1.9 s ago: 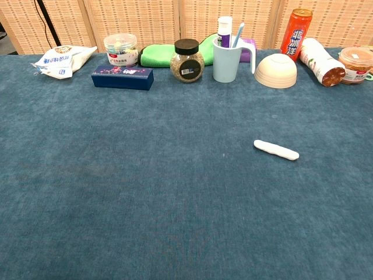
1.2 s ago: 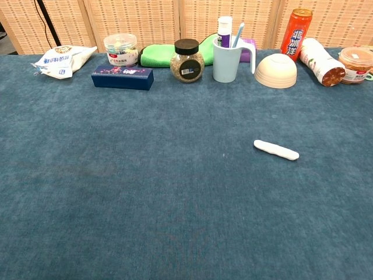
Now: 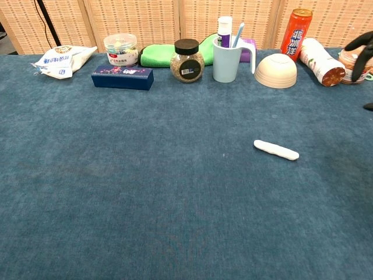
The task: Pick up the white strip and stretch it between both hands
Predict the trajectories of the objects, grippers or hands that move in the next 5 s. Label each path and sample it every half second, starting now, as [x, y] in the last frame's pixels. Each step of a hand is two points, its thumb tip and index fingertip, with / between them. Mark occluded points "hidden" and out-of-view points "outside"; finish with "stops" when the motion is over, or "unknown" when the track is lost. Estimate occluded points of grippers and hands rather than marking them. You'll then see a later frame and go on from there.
white clay strip: [276, 150] [276, 150] [276, 150] [276, 150] [276, 150] [276, 150] [277, 146] [277, 144] [277, 145] [277, 143] [277, 117]
right robot hand: [364, 107]/[354, 80] [298, 131]/[288, 108] [288, 143]/[280, 122] [284, 153]/[277, 133] [285, 156]/[279, 138] [285, 158]/[280, 141] [286, 153]/[283, 140] [286, 153]/[283, 142] [286, 154]/[283, 144] [286, 149]/[283, 141] [286, 123]/[284, 115]

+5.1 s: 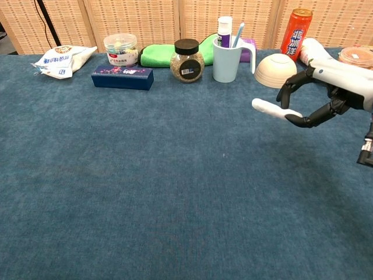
white clay strip: [277, 110] [263, 91] [251, 88] [240, 88] [232, 84] [227, 81] [222, 79] [221, 81] [220, 83] [223, 81] [226, 80]
left robot hand: outside [20, 40]/[34, 38] [83, 52]/[86, 49] [125, 58]/[133, 50] [163, 72]/[176, 56] [188, 76]/[200, 61] [200, 77]/[208, 65] [206, 78]/[211, 68] [207, 79]/[210, 70] [208, 75]/[214, 69] [209, 73]/[215, 67]
right robot hand: [286, 117]/[284, 108] [274, 97]/[272, 88] [264, 94]/[262, 85] [254, 94]/[253, 85] [246, 90]/[244, 82] [242, 87]/[240, 79] [238, 86]/[237, 78] [235, 88]/[234, 80] [234, 89]/[234, 82] [236, 88]/[236, 81] [240, 87]/[240, 80]

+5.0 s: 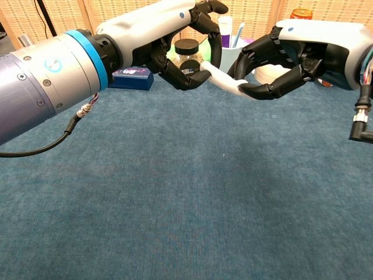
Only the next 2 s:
white clay strip: [226, 80] [226, 75] [213, 61] [180, 53] [152, 45]
left robot hand: [210, 73]/[215, 68] [202, 68]/[207, 61] [167, 40]/[174, 37] [135, 19]/[141, 19] [125, 15]/[132, 17]
right robot hand: [240, 87]/[239, 80] [251, 82]/[248, 75] [284, 72]/[274, 76] [297, 71]/[288, 75] [301, 68]/[292, 71]

